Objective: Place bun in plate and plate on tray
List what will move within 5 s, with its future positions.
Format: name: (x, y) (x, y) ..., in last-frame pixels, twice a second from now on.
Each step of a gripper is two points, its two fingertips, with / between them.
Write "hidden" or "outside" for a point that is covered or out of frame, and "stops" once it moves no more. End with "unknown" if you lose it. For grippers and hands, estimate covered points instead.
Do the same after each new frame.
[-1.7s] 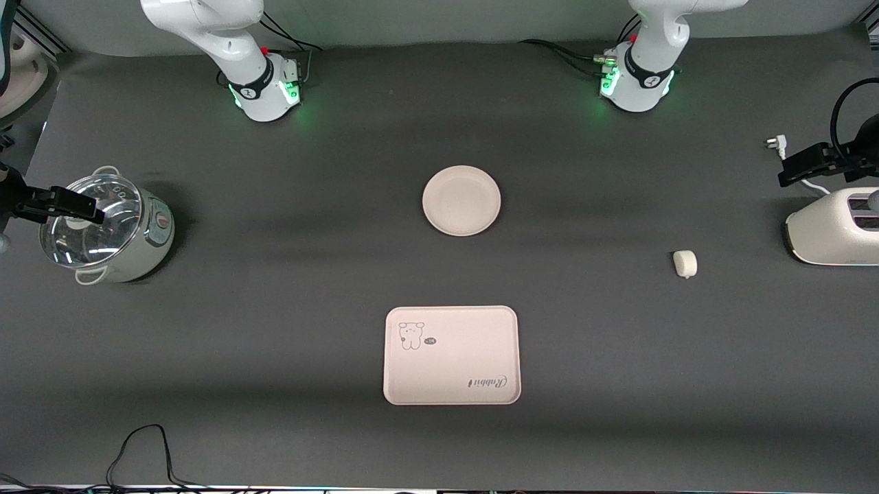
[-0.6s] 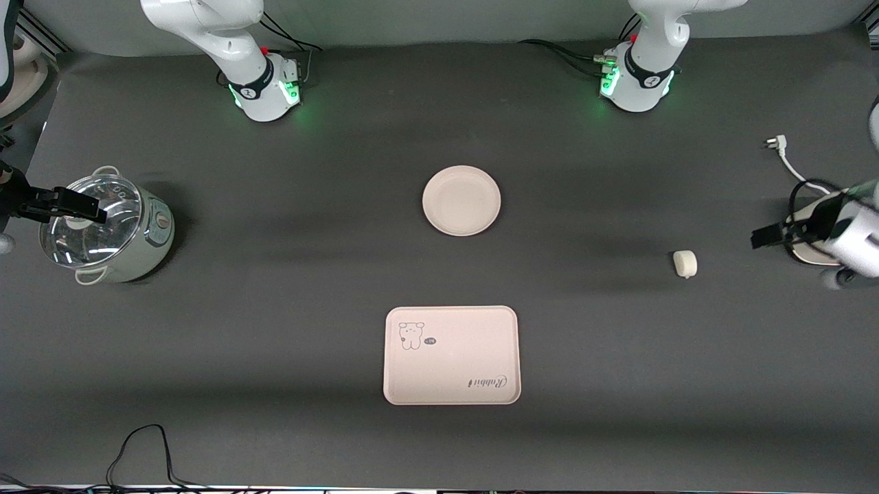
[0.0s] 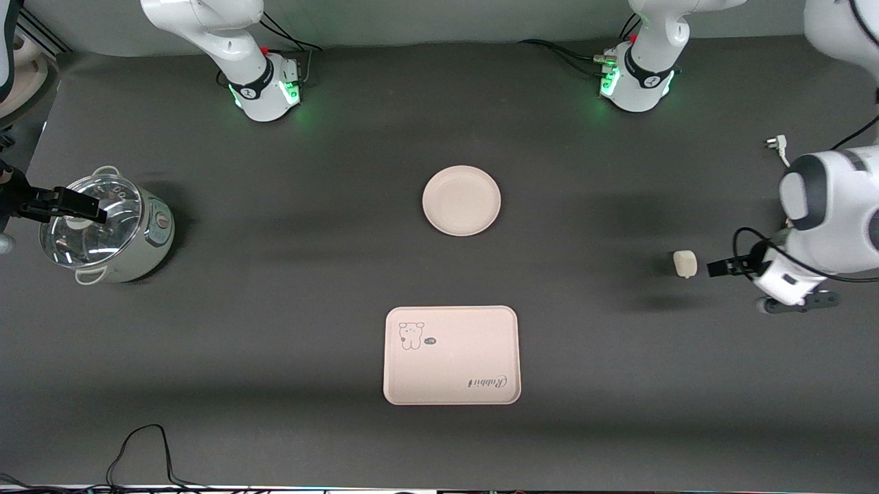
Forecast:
small white bun: (685, 263) (685, 263) (685, 263) (685, 264) (686, 264) (684, 257) (639, 231) (551, 196) hidden hidden hidden
robot's left gripper: (713, 272)/(754, 266) (678, 259)/(714, 255) (677, 258)/(707, 254) (679, 260)/(695, 258) (682, 260)/(693, 259) (687, 253)/(694, 252) (641, 225)/(649, 223) (538, 188)/(546, 185) (459, 168)/(467, 165) (453, 189)/(461, 186) (446, 198)/(470, 189)

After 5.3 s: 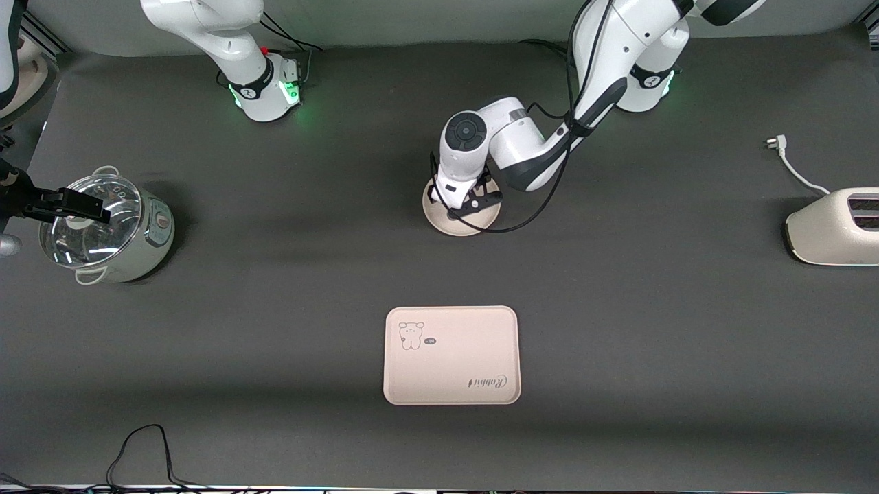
robot's left gripper: (442, 200)/(474, 187) (471, 229)/(504, 211) (602, 260)/(643, 236) (753, 235)/(802, 216) (837, 202)/outside (840, 195)/outside (810, 178)/(869, 166) (803, 177)/(861, 166) (781, 187)/(838, 178) stops
robot's right gripper: (55, 217)/(106, 218) (55, 217)/(106, 218) (73, 214)/(125, 214) (207, 163)/(260, 160) (334, 108)/(385, 102) (378, 122)/(423, 115) (403, 174)/(441, 170) (402, 199)/(436, 197) (404, 205)/(436, 202) (413, 204)/(432, 203) (420, 205)/(427, 204)

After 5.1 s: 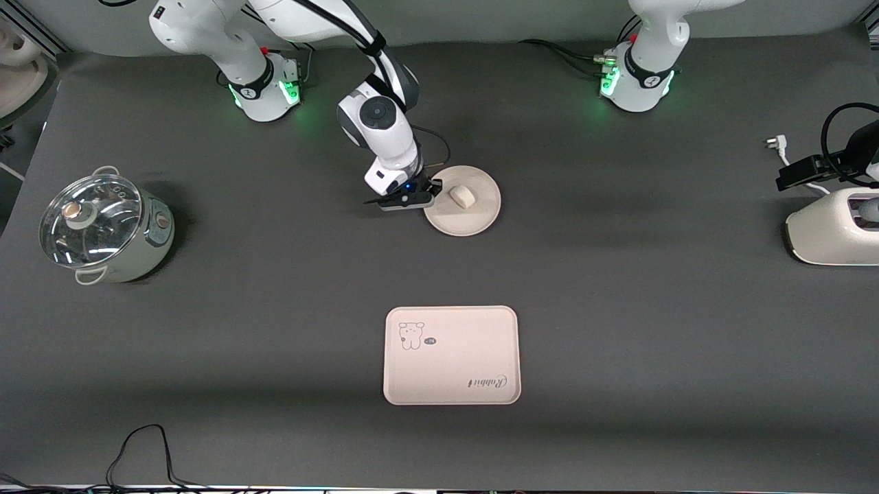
small white bun: (463, 196) (467, 200) (464, 184) (452, 178) (448, 223) (456, 310) (460, 348) stops
round cream plate: (461, 200) (466, 204) (464, 188) (451, 183) (446, 230) (455, 318) (458, 356) stops
robot's right gripper: (422, 205)/(426, 205) (427, 206)/(428, 205) (427, 197)/(429, 197) (406, 173)/(408, 172) (399, 236)/(401, 235) (408, 327)/(410, 327) (407, 365)/(408, 365) (414, 360)/(416, 360) (406, 360)/(426, 362) (365, 325)/(405, 326) (183, 228)/(234, 222)

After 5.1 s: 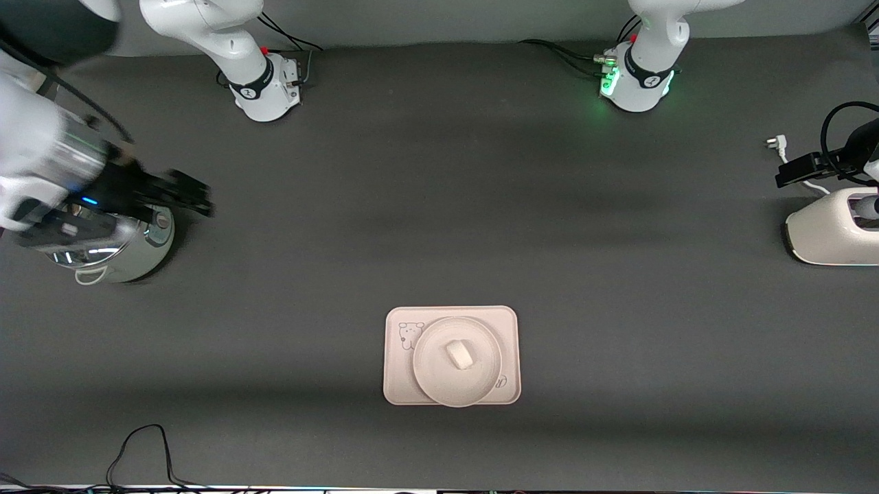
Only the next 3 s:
robot's right gripper: (161, 220)/(213, 213) (77, 208)/(129, 207) (68, 214)/(119, 216) stops

